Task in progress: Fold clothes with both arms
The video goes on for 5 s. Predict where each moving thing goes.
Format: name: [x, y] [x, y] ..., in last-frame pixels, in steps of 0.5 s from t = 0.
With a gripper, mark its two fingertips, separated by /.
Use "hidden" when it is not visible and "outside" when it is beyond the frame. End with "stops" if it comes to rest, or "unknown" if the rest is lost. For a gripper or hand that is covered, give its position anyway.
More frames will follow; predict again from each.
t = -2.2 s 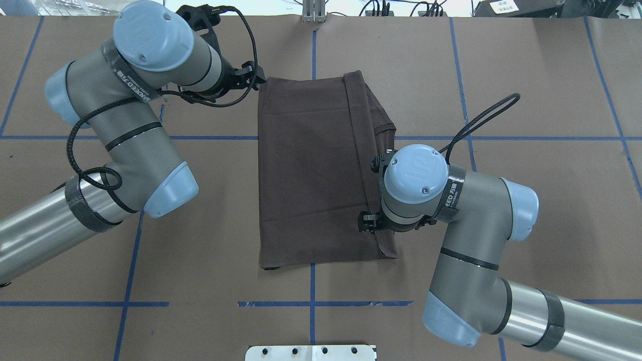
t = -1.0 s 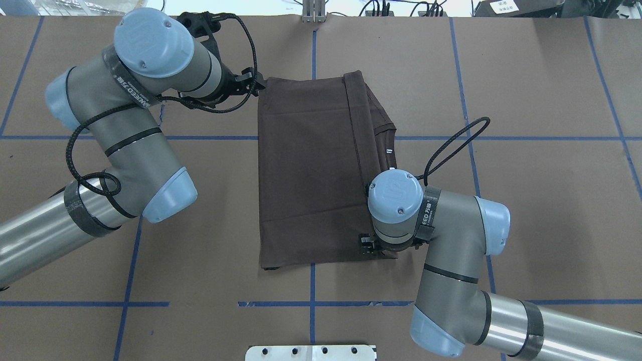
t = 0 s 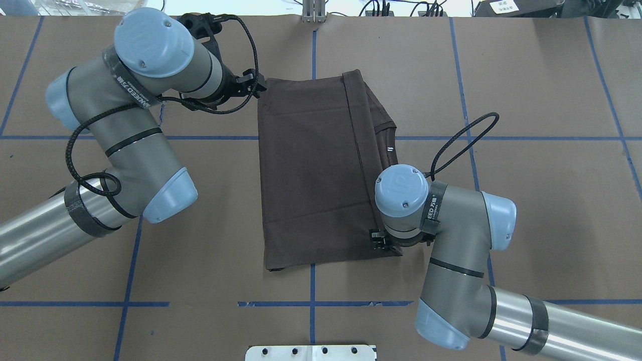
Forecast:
dark brown T-shirt: [326, 171] [327, 172] [327, 172] [328, 172] [328, 172] [328, 172] [328, 172] [332, 173] [343, 175] stops
robot's right gripper: [388, 247]/[426, 242] [399, 238]/[437, 232] [419, 235]/[457, 228] [412, 217]/[452, 210] [372, 193]/[409, 185] [370, 197]/[406, 190] [374, 205]/[410, 198] [387, 202]/[423, 196] [420, 197]/[457, 191] [411, 170]/[449, 164] [370, 140]/[405, 135]

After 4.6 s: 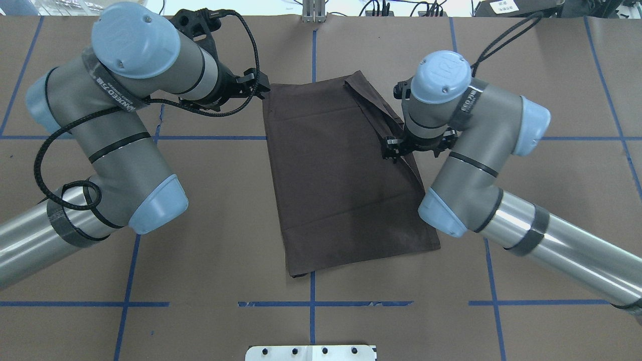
robot's right gripper: [397, 161]/[434, 155] [372, 137]/[406, 131] [384, 142]/[417, 135] [381, 146]/[415, 139] [384, 145]/[417, 138] [403, 132]/[436, 125] [431, 107]/[465, 98] [396, 104]/[430, 94] [374, 120]/[407, 110] [370, 113]/[402, 102] [384, 99]/[415, 88]

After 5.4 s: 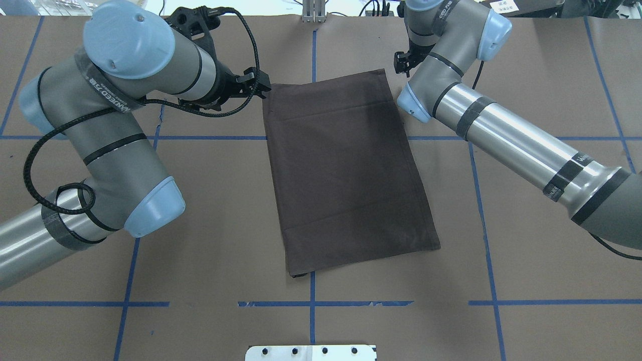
robot's left gripper: [221, 105]/[262, 94] [226, 152]/[264, 137] [260, 244]/[295, 223] [280, 275]/[313, 253] [284, 276]/[316, 255] [286, 284]/[315, 265] [292, 281]/[310, 268] [296, 274]/[306, 267] [298, 265]/[299, 264] [282, 266]/[283, 265] [279, 268]/[280, 267]
robot's right gripper: [408, 74]/[441, 64] [395, 75]/[429, 68] [405, 110]/[441, 108] [414, 126]/[451, 127] [413, 127]/[451, 128] [413, 127]/[451, 128] [413, 128]/[450, 128] [412, 128]/[450, 129] [411, 130]/[449, 131] [395, 155]/[432, 162] [378, 208]/[413, 224]

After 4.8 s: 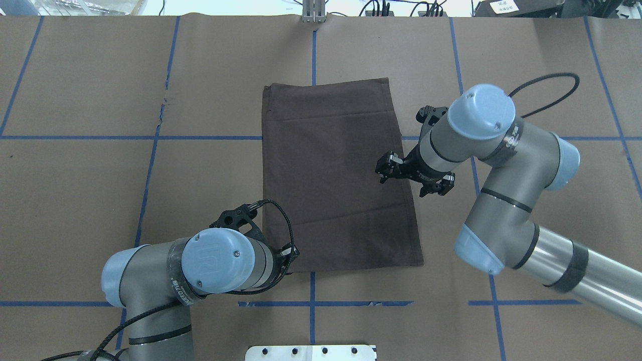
dark brown T-shirt: [337, 178] [337, 178] [337, 178] [337, 178] [337, 179] [337, 179] [337, 179] [337, 180] [335, 182] [326, 192] [316, 222]
robot's left gripper: [279, 267]/[280, 267] [279, 268]/[281, 267] [280, 268]/[281, 267] [280, 268]/[281, 267] [280, 268]/[281, 267] [280, 268]/[281, 267] [280, 268]/[282, 267] [281, 268]/[282, 267] [282, 267]/[283, 266] [279, 281]/[280, 280] [265, 314]/[266, 313]
robot's right gripper: [384, 182]/[420, 194] [376, 227]/[409, 248] [385, 240]/[417, 262] [388, 244]/[420, 266] [386, 254]/[419, 275] [386, 256]/[413, 274] [386, 254]/[412, 271] [393, 256]/[399, 260] [388, 249]/[389, 250] [382, 256]/[383, 257] [375, 292]/[377, 292]

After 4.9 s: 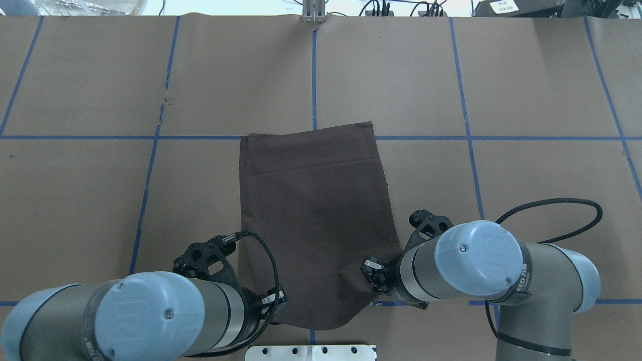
dark brown T-shirt: [316, 225] [314, 212] [316, 194] [313, 180] [312, 172] stops
robot's left gripper: [268, 312]/[269, 311] [259, 280]/[260, 279] [251, 206]/[253, 205] [247, 130]/[251, 128] [210, 98]/[236, 87] [163, 82]/[199, 76] [23, 54]/[67, 65] outside outside outside outside
robot's right gripper: [377, 287]/[378, 288] [365, 264]/[367, 264] [358, 191]/[359, 192] [352, 137]/[355, 139] [372, 100]/[395, 112] [424, 67]/[459, 77] [549, 67]/[589, 64] outside outside outside outside

